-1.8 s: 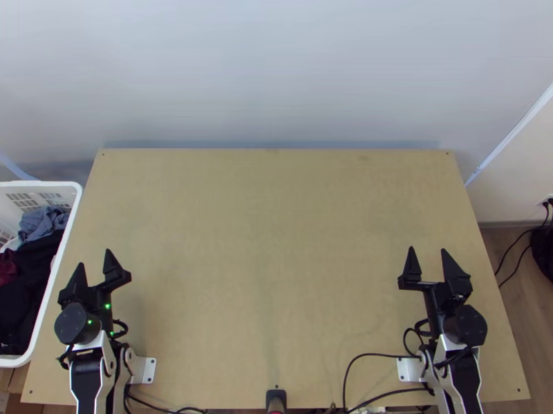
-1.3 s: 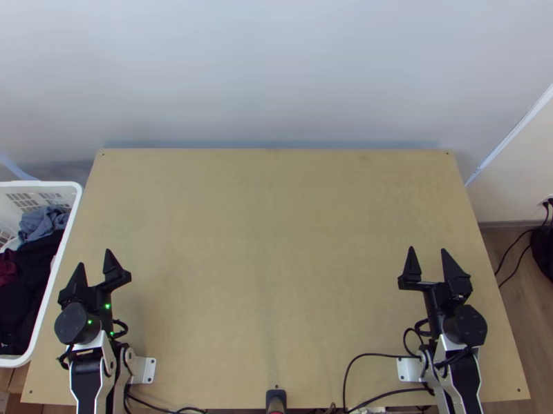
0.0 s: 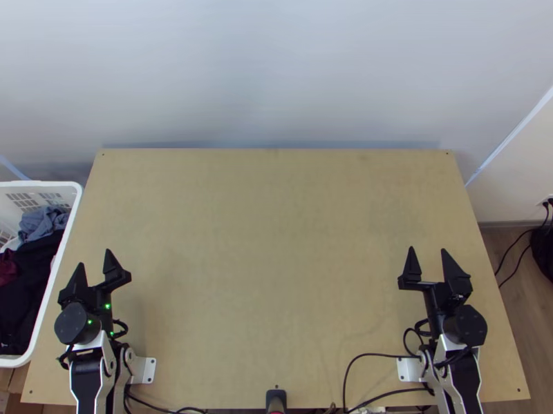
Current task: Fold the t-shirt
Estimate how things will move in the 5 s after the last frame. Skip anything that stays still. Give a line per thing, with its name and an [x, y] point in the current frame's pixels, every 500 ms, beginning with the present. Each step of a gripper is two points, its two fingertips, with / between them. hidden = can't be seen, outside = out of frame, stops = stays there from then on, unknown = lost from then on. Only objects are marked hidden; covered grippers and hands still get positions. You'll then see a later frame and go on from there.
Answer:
black printed t-shirt: [21, 280] [21, 280] [21, 280] [21, 280] [21, 280] [21, 280] [21, 280] [21, 280] [21, 280] [17, 268] [46, 231]
robot's left gripper: [98, 254]/[98, 254] [100, 254]/[100, 254] [91, 255]/[91, 255] [44, 248]/[44, 248] [11, 253]/[11, 253] [8, 274]/[8, 274] [14, 283]/[14, 283] [21, 286]/[21, 286] [18, 287]/[18, 287] outside outside

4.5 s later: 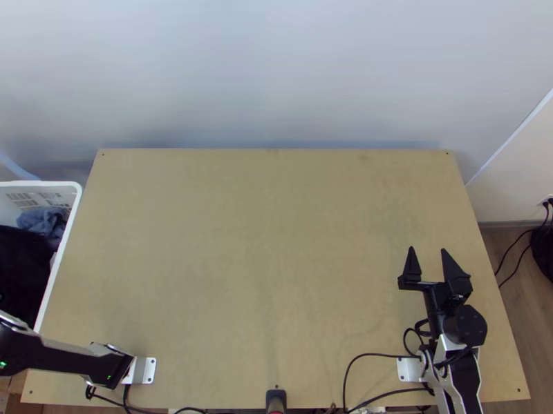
black printed t-shirt: [17, 268] [46, 231] [75, 194] [130, 173] [260, 215] [272, 237] [285, 241] [285, 241] [285, 241] [283, 241] [276, 235]
robot's left gripper: outside outside outside [87, 102]/[87, 102] [254, 175]/[254, 175] [336, 226]/[336, 226] [371, 222]/[371, 222] [291, 161]/[291, 161] [252, 192]/[252, 192] [245, 211]/[245, 211] [233, 204]/[233, 204]

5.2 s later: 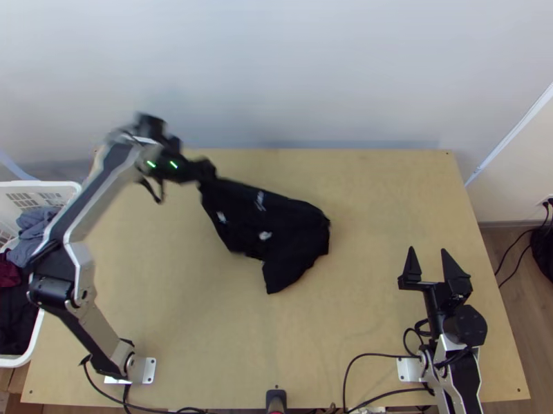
black printed t-shirt: [270, 229] [179, 179] [145, 177] [203, 221] [230, 229] [246, 235] stops
robot's left gripper: [211, 177]/[211, 177] [76, 70]/[76, 70] [165, 91]/[165, 91] [290, 197]/[290, 197] [346, 231]/[346, 231] [339, 194]/[339, 194] [234, 133]/[234, 133] [186, 142]/[186, 142] [170, 147]/[170, 147] [169, 165]/[169, 165] [164, 171]/[164, 171]
robot's right gripper: [428, 247]/[428, 247] [428, 247]/[428, 247] [428, 247]/[428, 247] [428, 247]/[428, 247] [428, 247]/[428, 247] [428, 247]/[428, 247] [428, 247]/[428, 247] [421, 247]/[421, 247] [404, 249]/[404, 249] [372, 234]/[372, 234] [344, 229]/[344, 229]

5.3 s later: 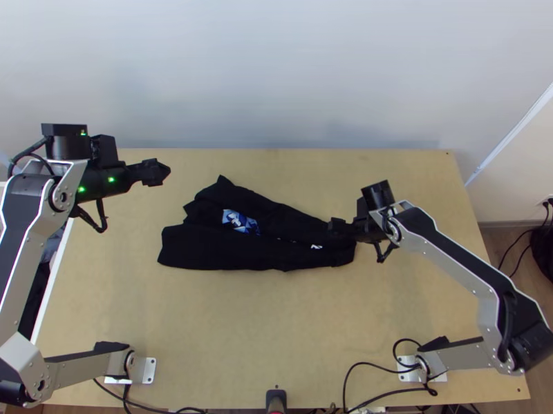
black printed t-shirt: [246, 235] [246, 235] [246, 235] [247, 234] [249, 232] [254, 229] [253, 229] [254, 229] [254, 220] [250, 182] [251, 171]
robot's left gripper: [158, 170]/[158, 170] [158, 171]/[158, 171] [157, 172]/[157, 172] [157, 172]/[157, 172] [172, 170]/[172, 170] [199, 194]/[199, 194] [205, 186]/[205, 186] [206, 188]/[206, 188] [212, 202]/[212, 202] [182, 125]/[182, 125] [160, 118]/[160, 118]
robot's right gripper: [338, 231]/[338, 231] [334, 231]/[334, 231] [332, 231]/[332, 231] [332, 235]/[332, 235] [338, 209]/[338, 209] [346, 198]/[346, 198] [346, 192]/[346, 192] [350, 196]/[350, 196] [356, 192]/[356, 192] [373, 151]/[373, 151] [401, 94]/[401, 94]

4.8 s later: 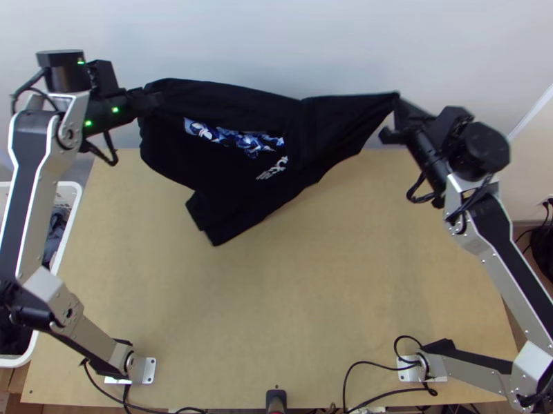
black printed t-shirt: [247, 146] [257, 208] [263, 225] [270, 242] [273, 248] stops
robot's left gripper: [160, 95]/[160, 95] [184, 200]/[184, 200] [225, 274]/[225, 274] [217, 261]/[217, 261] [192, 271]/[192, 271] [190, 289]/[190, 289] [193, 282]/[193, 282] [195, 279]/[195, 279] [199, 270]/[199, 270] [186, 264]/[186, 264] [173, 251]/[173, 251]
robot's right gripper: [398, 91]/[398, 91] [385, 152]/[385, 152] [380, 189]/[380, 189] [380, 195]/[380, 195] [380, 195]/[380, 195] [379, 194]/[379, 194] stops

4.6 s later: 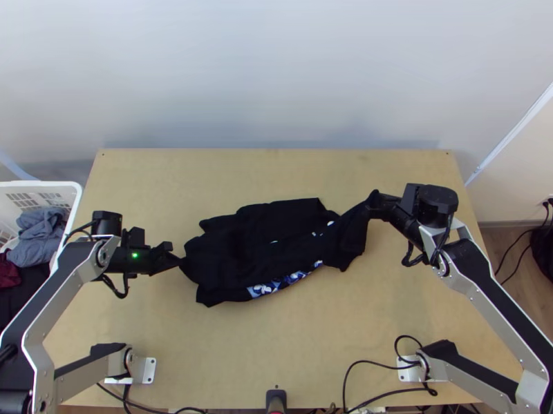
black printed t-shirt: [271, 248] [271, 249] [271, 249] [270, 249] [270, 249] [270, 249] [270, 249] [263, 244] [247, 232] [239, 204] [242, 147]
robot's left gripper: [184, 262]/[184, 262] [171, 239]/[171, 239] [184, 240]/[184, 240] [177, 269]/[177, 269] [180, 270]/[180, 270] [190, 270]/[190, 270] [191, 270]/[191, 270] [177, 241]/[177, 241] [134, 194]/[134, 194] [64, 152]/[105, 145] outside/[47, 73]
robot's right gripper: [377, 191]/[377, 191] [376, 191]/[376, 191] [373, 194]/[373, 194] [367, 196]/[367, 196] [367, 197]/[367, 197] [367, 197]/[367, 197] [366, 197]/[366, 197] [370, 199]/[370, 199] [401, 185]/[401, 185] [425, 164]/[425, 164] [454, 91]/[454, 91]

